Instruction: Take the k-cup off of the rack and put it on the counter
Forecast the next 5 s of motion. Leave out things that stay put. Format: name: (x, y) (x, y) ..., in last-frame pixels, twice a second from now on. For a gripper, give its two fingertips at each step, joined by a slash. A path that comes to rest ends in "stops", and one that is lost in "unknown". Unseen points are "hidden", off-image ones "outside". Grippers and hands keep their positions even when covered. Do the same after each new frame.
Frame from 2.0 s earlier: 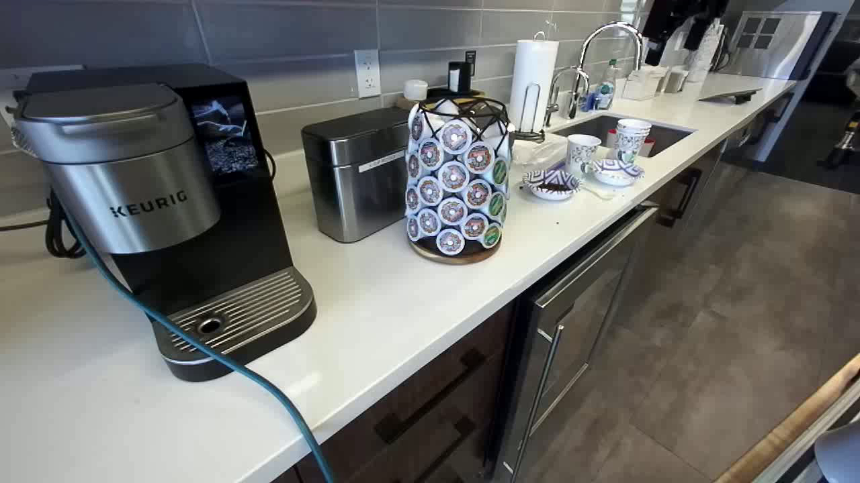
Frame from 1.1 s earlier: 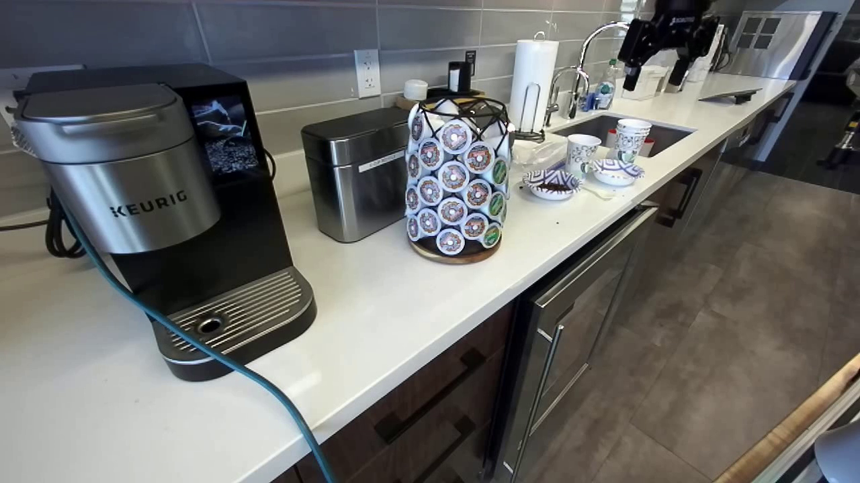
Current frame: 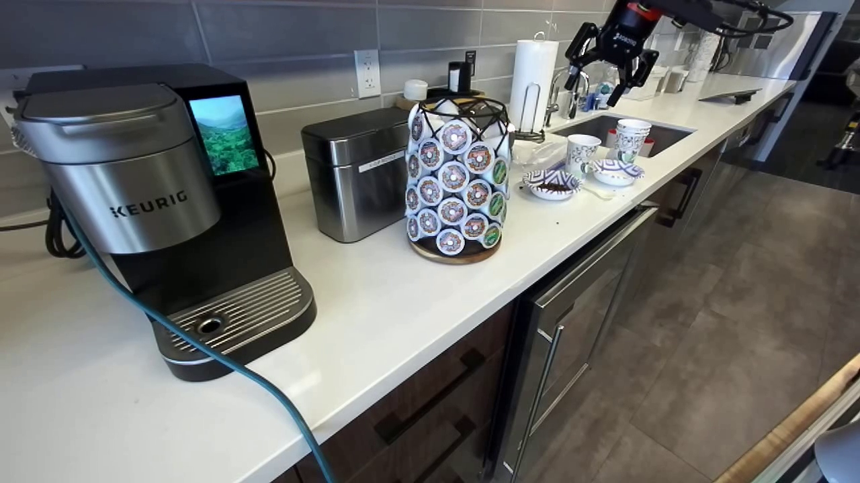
gripper: (609, 105)/(569, 91) (593, 106)/(555, 86) (570, 121)/(533, 95) (545, 132)/(511, 103) (527, 139)/(493, 109) (524, 142)/(491, 113) (520, 144)/(488, 114) (519, 150)/(487, 121) (516, 150)/(484, 121) (509, 149)/(483, 126) (503, 145)/(485, 128)

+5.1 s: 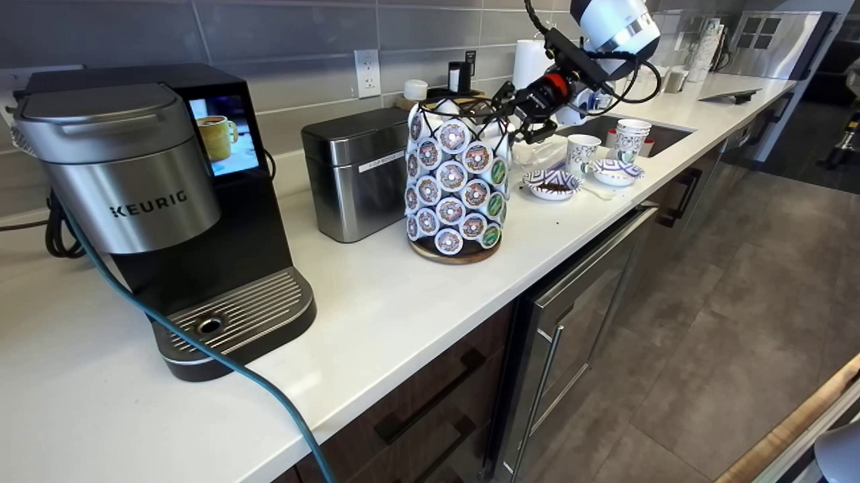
white k-cup coffee pod: (499, 134) (500, 131) (511, 128) (528, 135) (535, 142) (533, 143) (528, 144) (524, 146) (523, 156) (534, 169) (550, 183)
gripper: (503, 145)/(485, 128) (505, 145)/(487, 128) (518, 143)/(499, 127) (536, 143)/(516, 130) (558, 150)/(535, 140) (543, 146)/(522, 137) (543, 146)/(522, 137) (540, 148)/(519, 141) (529, 153)/(509, 147) (544, 167)/(524, 164) (561, 178)/(543, 179)

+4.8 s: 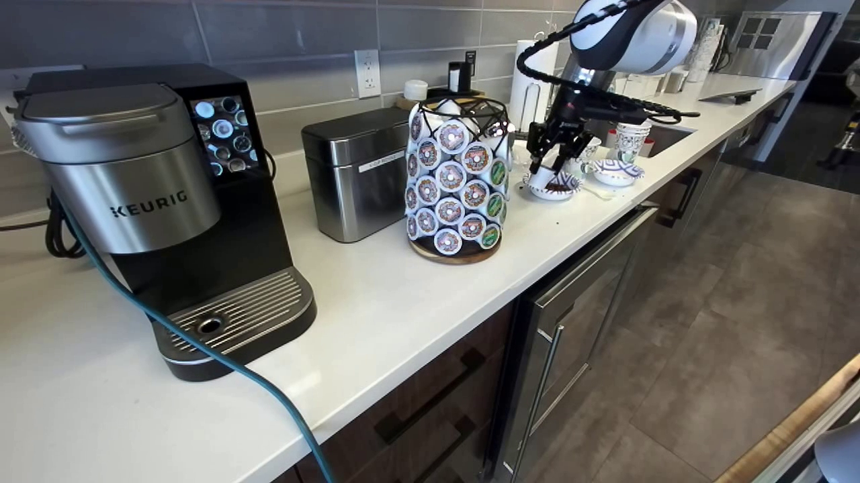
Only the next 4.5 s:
white k-cup coffee pod: (542, 177) (560, 190) (564, 191) (567, 198) (568, 207) stops
gripper: (553, 172)/(534, 172) (573, 180)/(555, 185) (575, 183)/(558, 189) (577, 189)/(560, 195) (577, 197)/(561, 204) (581, 200)/(560, 209) (584, 194)/(554, 205) (597, 193)/(566, 200) (616, 181)/(583, 189) (621, 167)/(588, 175)

